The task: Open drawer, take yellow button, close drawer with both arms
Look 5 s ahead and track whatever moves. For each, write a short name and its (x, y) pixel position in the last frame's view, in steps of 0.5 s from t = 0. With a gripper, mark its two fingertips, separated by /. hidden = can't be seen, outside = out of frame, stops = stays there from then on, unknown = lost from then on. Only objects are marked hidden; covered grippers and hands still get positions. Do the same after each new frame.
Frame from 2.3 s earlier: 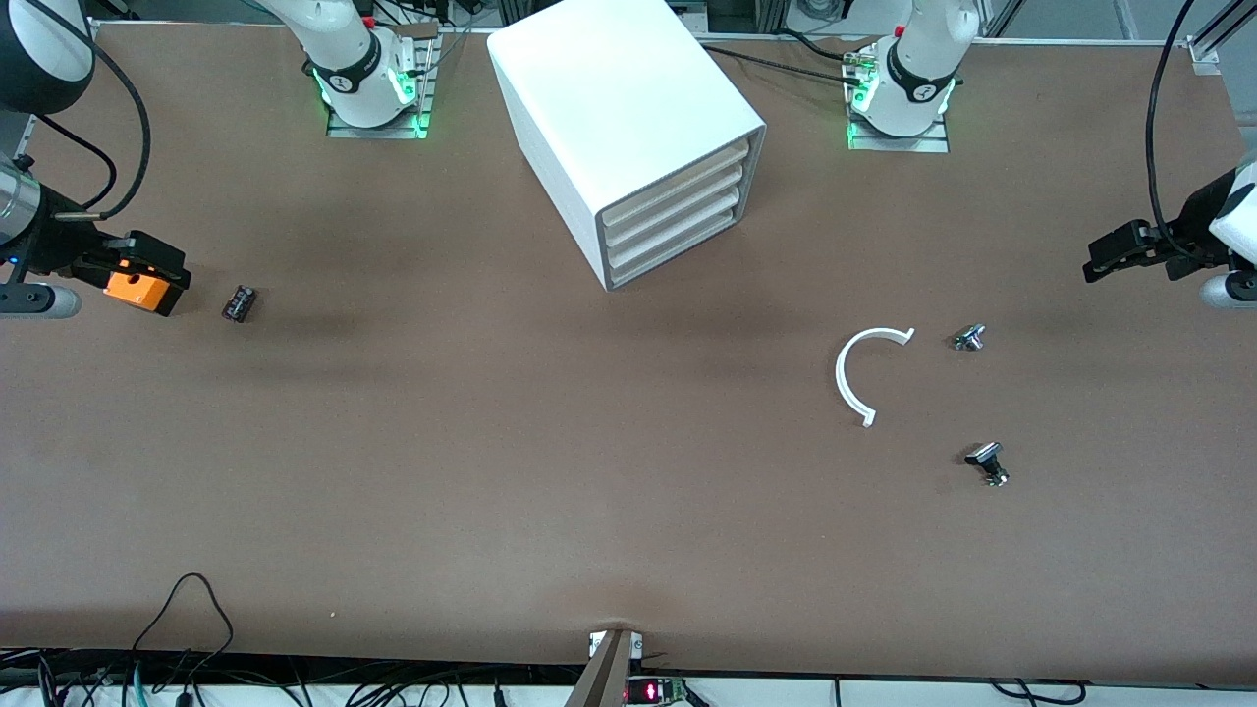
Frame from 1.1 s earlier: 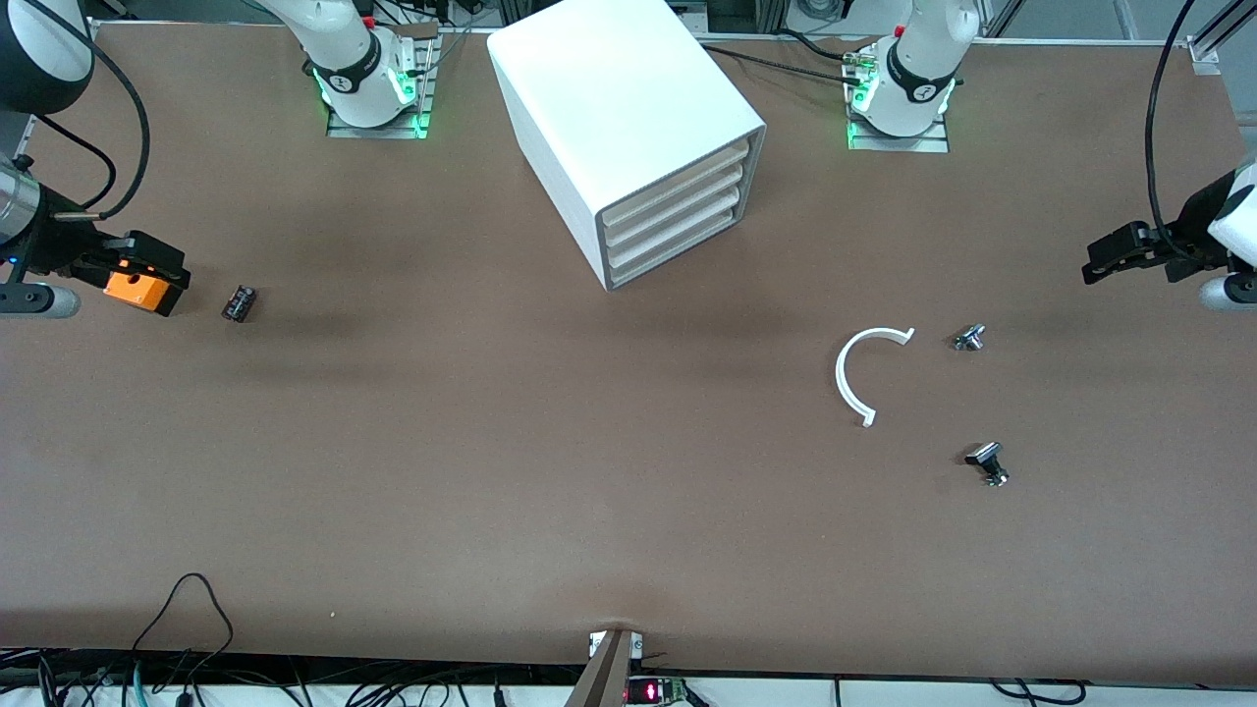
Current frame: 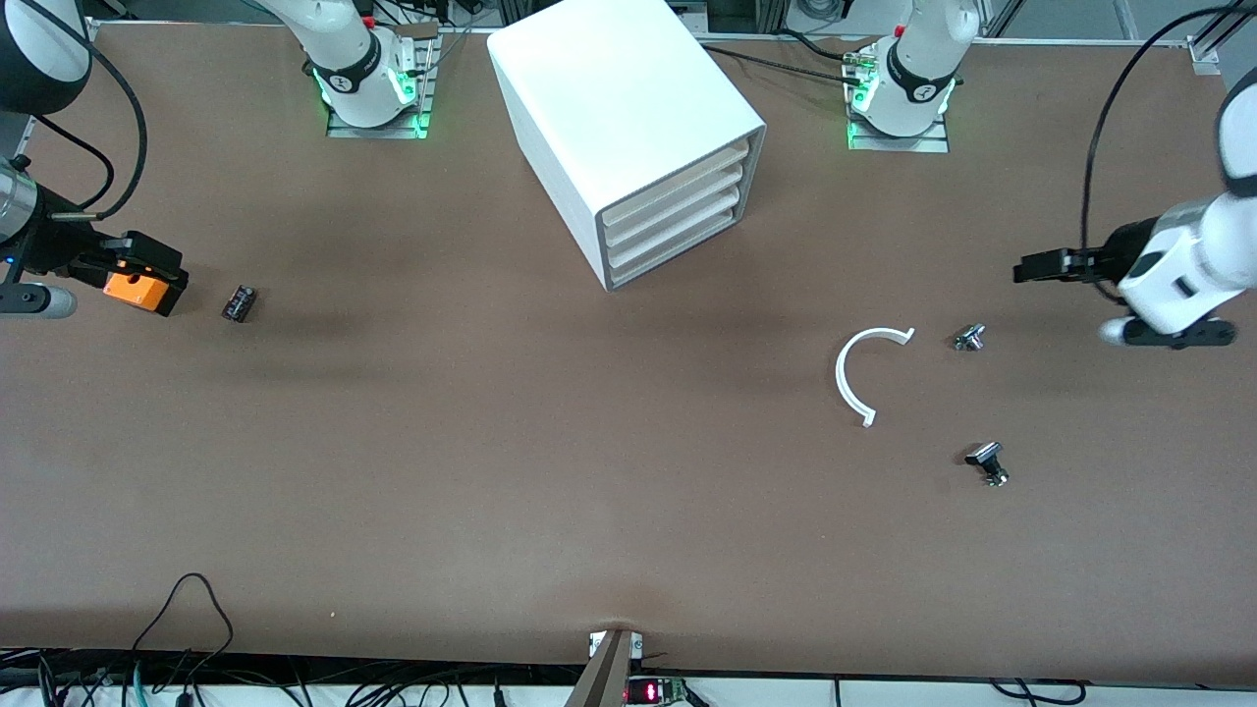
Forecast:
white drawer: (646, 130) (646, 130) (646, 130) (646, 130) (646, 130) (646, 130) (646, 130) (646, 130) (646, 130) (672, 168) (698, 206)
robot's left gripper: (1015, 275)/(1077, 276) (866, 274)/(911, 278) (766, 229)/(798, 233) (709, 176)/(738, 190) (704, 173)/(730, 192) (696, 167)/(721, 186) (705, 174)/(729, 194) (697, 162)/(718, 183) (698, 161)/(703, 166) (743, 214)/(747, 219) (767, 244)/(774, 251)
robot's right gripper: (107, 281)/(182, 283) (108, 284)/(183, 286) (154, 304)/(226, 302) (185, 326)/(257, 313) (279, 338)/(343, 318) (318, 348)/(381, 322) (324, 351)/(387, 322) (343, 356)/(404, 322) (345, 358)/(406, 324) (349, 361)/(410, 326) (421, 350)/(478, 307)

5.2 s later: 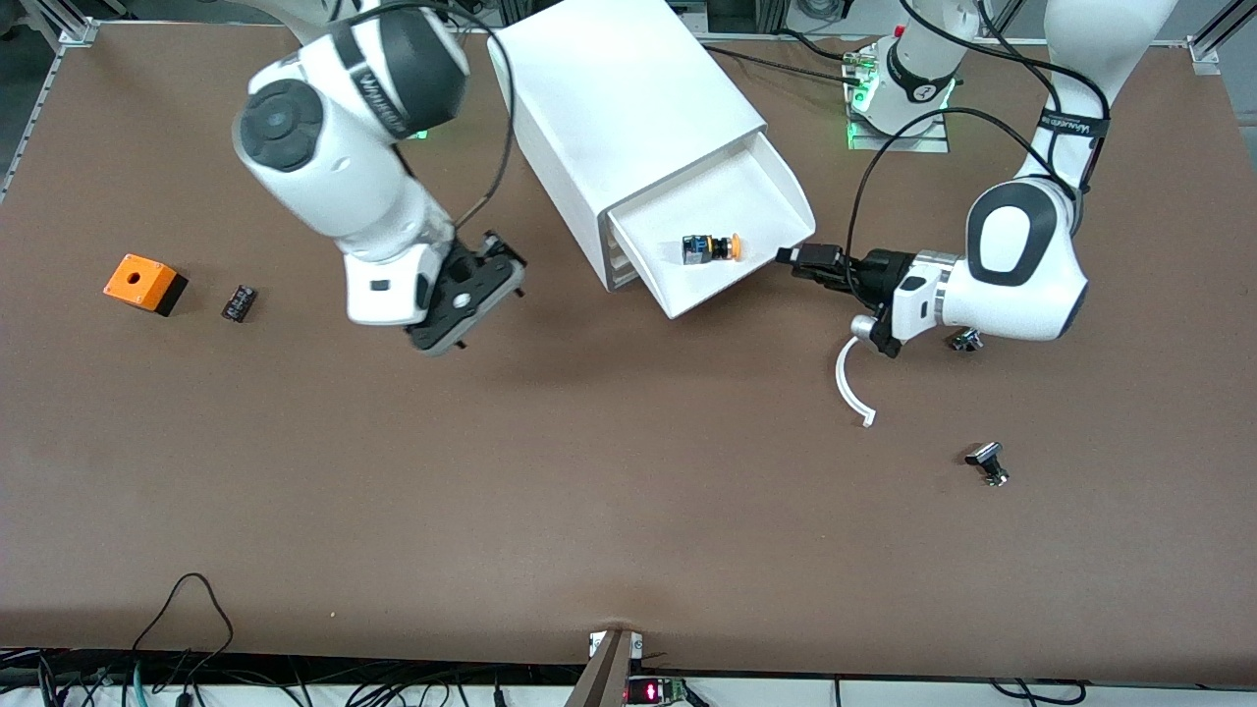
robot's left gripper: (776, 255)/(790, 267) (864, 326)/(896, 345) (1003, 314)/(1061, 341) (1080, 275)/(1157, 286) (1071, 264)/(1146, 260) stops
robot's right gripper: (459, 344)/(512, 297) (583, 312)/(625, 260) (657, 288)/(689, 232) (693, 283)/(717, 229) (694, 290)/(711, 236) (689, 293)/(706, 240) (699, 282)/(713, 229) (699, 281)/(713, 228) (696, 283)/(707, 230) (695, 279)/(701, 240) (695, 277)/(698, 251)

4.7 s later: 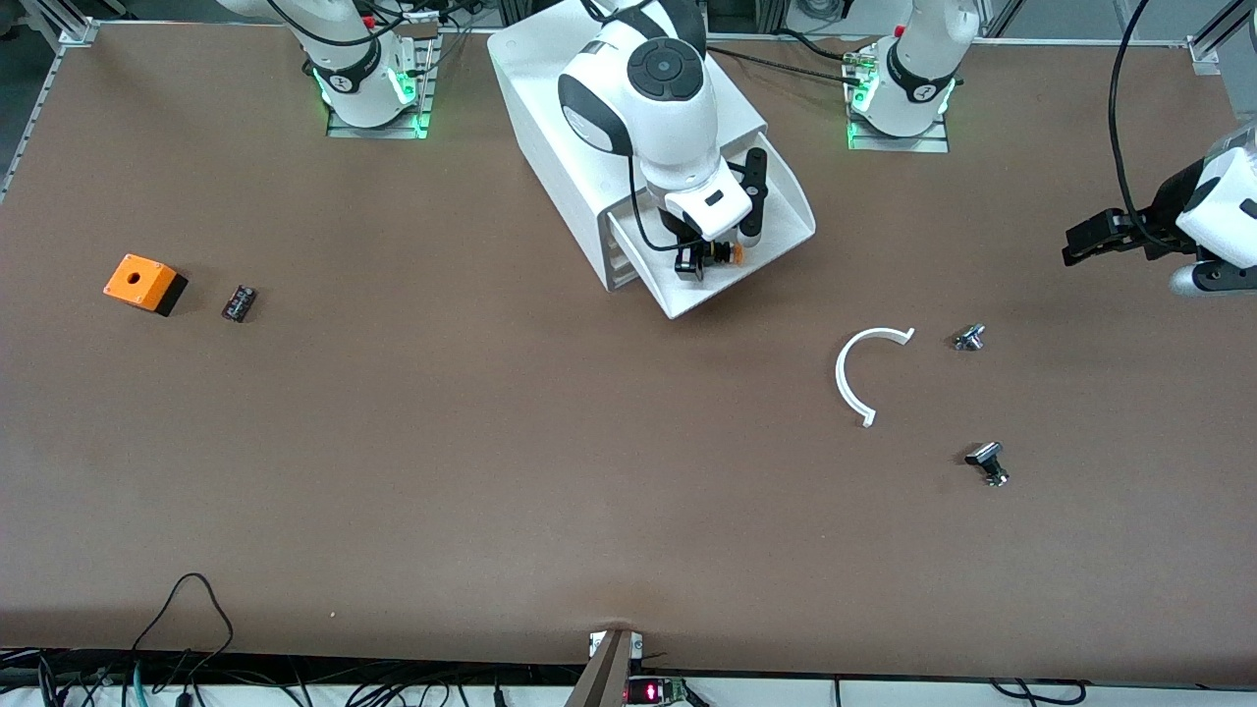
white drawer: (707, 220) (707, 220) (707, 220) (707, 220) (707, 220) (707, 220) (707, 220) (707, 220) (707, 220) (699, 209) (668, 164)
yellow push button with dark body: (715, 255) (711, 263) (714, 259) (712, 256) (602, 320) (491, 385) (403, 401) (335, 396) (315, 381) stops
robot's left gripper: (1068, 258)/(1143, 253) (1068, 258)/(1143, 253) (1068, 258)/(1143, 253) (1068, 258)/(1143, 253) (1060, 261)/(1134, 255) (1051, 256)/(1123, 251) (1002, 279)/(1068, 269) (888, 321)/(945, 299) (780, 327)/(827, 298) (731, 293)/(777, 264) (684, 243)/(731, 218)
robot's right gripper: (694, 279)/(699, 246) (696, 275)/(698, 253) (701, 270)/(703, 251) (699, 266)/(704, 246) (613, 320)/(624, 301) (463, 383)/(482, 368) (370, 389)/(391, 381) (316, 381)/(336, 378) (305, 367)/(325, 365) (292, 362)/(330, 359) (245, 361)/(304, 360)

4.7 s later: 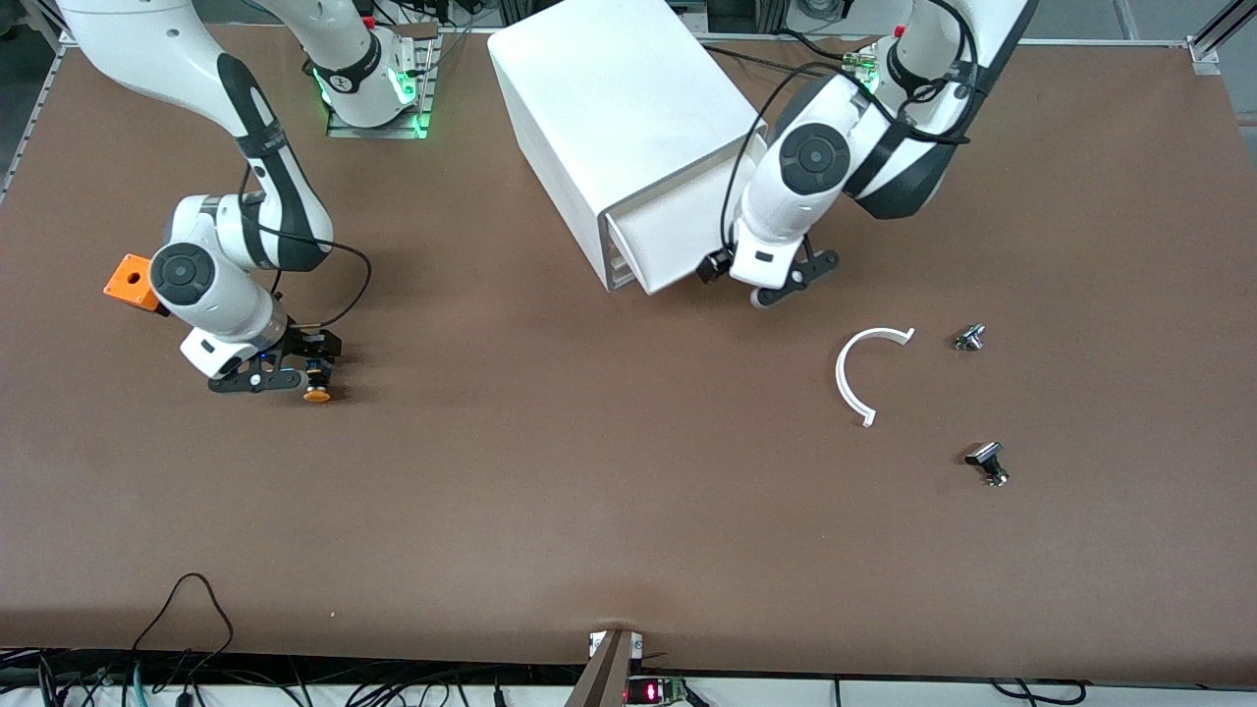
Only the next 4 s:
white drawer: (687, 194) (656, 145) (650, 136) stops
robot's left gripper: (710, 273)/(757, 246) (673, 229)/(721, 206) (662, 211)/(710, 189) (698, 262)/(742, 235) (817, 337)/(863, 314) (983, 310)/(1042, 310) (1057, 270)/(1135, 275) (1064, 256)/(1144, 260) (1072, 251)/(1151, 254)
robot's right gripper: (274, 360)/(326, 358) (228, 359)/(290, 359) (191, 321)/(263, 322) (139, 348)/(218, 351) (157, 351)/(232, 354) (136, 351)/(212, 354) (135, 352)/(212, 349) (135, 335)/(210, 332) (114, 328)/(190, 325)

